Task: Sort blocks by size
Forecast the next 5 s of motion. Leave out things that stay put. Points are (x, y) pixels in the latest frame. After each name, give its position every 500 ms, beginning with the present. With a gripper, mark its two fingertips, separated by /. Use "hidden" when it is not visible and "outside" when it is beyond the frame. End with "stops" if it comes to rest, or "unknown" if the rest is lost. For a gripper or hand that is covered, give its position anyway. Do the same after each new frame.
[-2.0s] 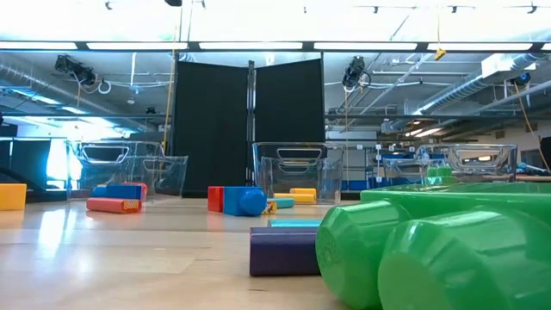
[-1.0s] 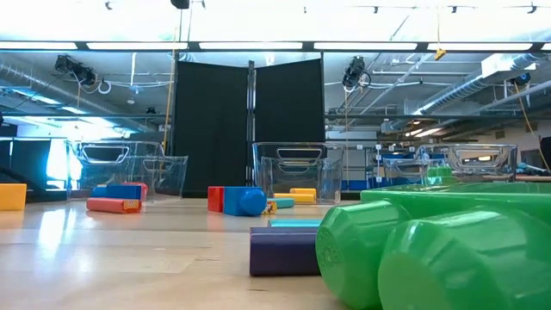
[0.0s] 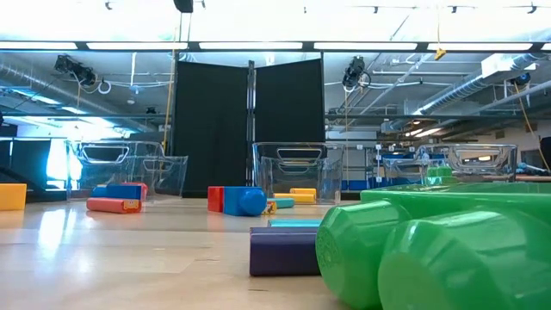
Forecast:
blue rectangular block: hidden hidden hidden hidden hidden hidden hidden (290, 132) (378, 192) (375, 204) (375, 204)
blue single-stud block: (244, 201) (244, 201) (244, 201) (244, 201) (244, 201) (244, 201) (244, 201) (236, 201) (222, 201) stops
robot's left gripper: outside outside outside outside outside outside outside outside outside (247, 5)/outside (301, 45)/(295, 30)
robot's right gripper: outside outside outside outside outside outside outside outside outside (384, 25)/(384, 26) (454, 47)/(454, 48)

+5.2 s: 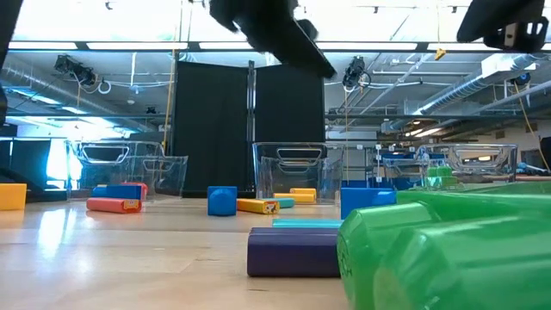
blue rectangular block: (375, 204) (375, 204) (375, 204) (375, 204) (361, 150) (346, 95) (286, 75) (219, 63) (152, 110) (131, 168) (128, 185)
robot's left gripper: (333, 75)/(322, 67) (375, 161)/(356, 166) (372, 193)/(351, 200) (372, 208)/(358, 213) (350, 190)/(341, 189) (340, 102)/(337, 95) (280, 78)/(281, 72) (209, 57)/(212, 55) (145, 114)/(152, 114) (124, 172)/(131, 172) (125, 182)/(132, 183)
robot's right gripper: (462, 40)/(462, 43) (486, 28)/(486, 31) (485, 24)/(485, 26) (478, 25)/(478, 27) (470, 27)/(470, 29) (469, 28)/(470, 29) (467, 27)/(467, 29) (454, 27)/(454, 28) (436, 34)/(437, 36) (425, 36)/(426, 38) (419, 40)/(420, 41)

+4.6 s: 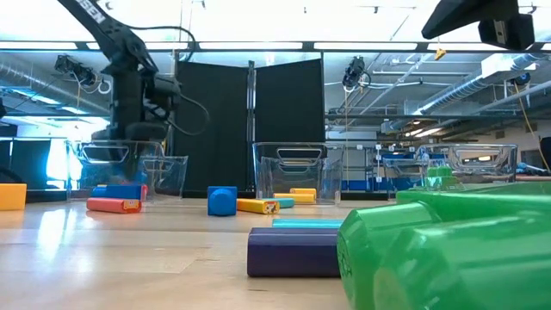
blue rectangular block: (127, 177) (129, 187) stops
robot's left gripper: (123, 177)/(130, 178) (125, 182)/(133, 183) (130, 172)/(141, 172) (140, 130)/(152, 128) (147, 96)/(160, 89) (163, 72)/(173, 59) (170, 60)/(179, 41) (188, 42)/(195, 14) (192, 46)/(199, 16) (198, 46)/(206, 13) (201, 43)/(209, 10)
robot's right gripper: (424, 37)/(424, 39) (419, 40)/(420, 41) (419, 40)/(420, 41) (424, 41)/(425, 43) (424, 41)/(425, 43) (430, 50)/(431, 53) (473, 72)/(478, 83) (531, 75)/(534, 96) outside outside outside

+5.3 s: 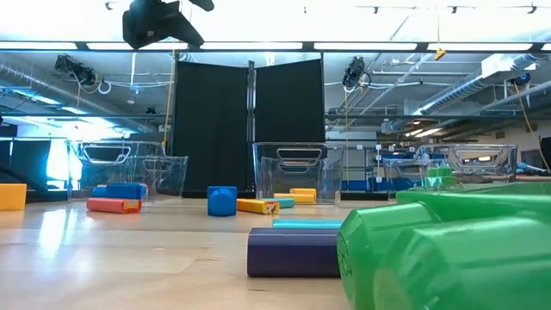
purple flat block: hidden hidden hidden (368, 63) (339, 110) (310, 157) (287, 196) stops
robot's left gripper: (200, 43)/(209, 9) (207, 38)/(207, 7) (208, 36)/(205, 9) (156, 55)/(145, 38) (125, 69)/(110, 54) (118, 74)/(105, 60) (120, 74)/(107, 61) (124, 76)/(115, 64) (121, 52)/(102, 37) (70, 61)/(17, 39) (53, 79)/(23, 53)
robot's right gripper: outside outside outside (354, 63)/(361, 70) (282, 87)/(291, 90) (286, 163)/(295, 165) (283, 166)/(298, 169) (307, 91)/(318, 93) (396, 57)/(403, 64) (501, 55)/(503, 68) (515, 55)/(514, 69)

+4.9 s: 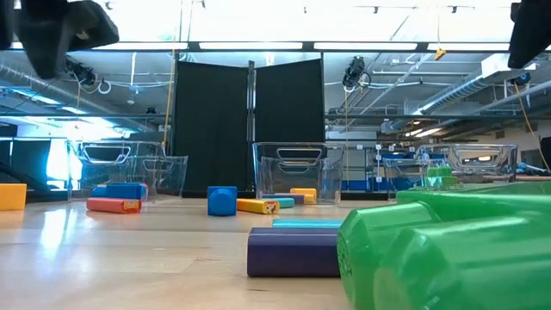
robot's left gripper: (48, 76)/(2, 47) (60, 86)/(43, 64) (36, 103)/(40, 100) (28, 103)/(41, 100) outside/(20, 98) outside outside outside outside outside outside
robot's right gripper: (515, 54)/(515, 69) (509, 55)/(509, 68) (501, 55)/(502, 68) (501, 55)/(502, 68) (501, 54)/(501, 66) (498, 43)/(495, 58) (501, 37)/(497, 53) (501, 35)/(497, 52) (499, 35)/(495, 52) (498, 32)/(494, 50) (492, 34)/(488, 51)

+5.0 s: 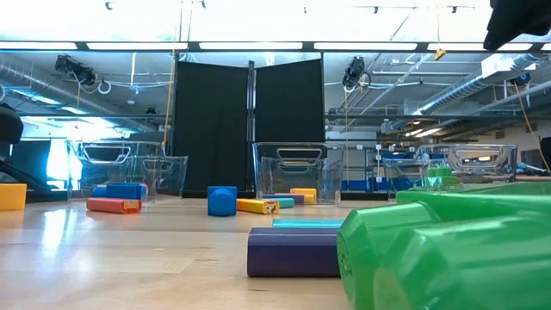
light green block: hidden hidden (72, 111) (158, 61) (208, 40) (240, 29) (272, 17) (272, 23) (271, 29) (271, 24) (271, 20)
robot's left gripper: outside outside (87, 119)/(104, 103) (176, 52)/(182, 33) (227, 40)/(227, 18) (272, 19)/outside (280, 27)/(281, 2) stops
robot's right gripper: (492, 34)/(488, 51) (469, 30)/(468, 47) (409, 12)/(414, 31) (307, 9)/(321, 38) outside/(302, 40) outside/(283, 29) outside/(277, 28) (265, 9)/(275, 37) (267, 17)/(277, 45) (267, 14)/(279, 49) (274, 2)/(284, 36)

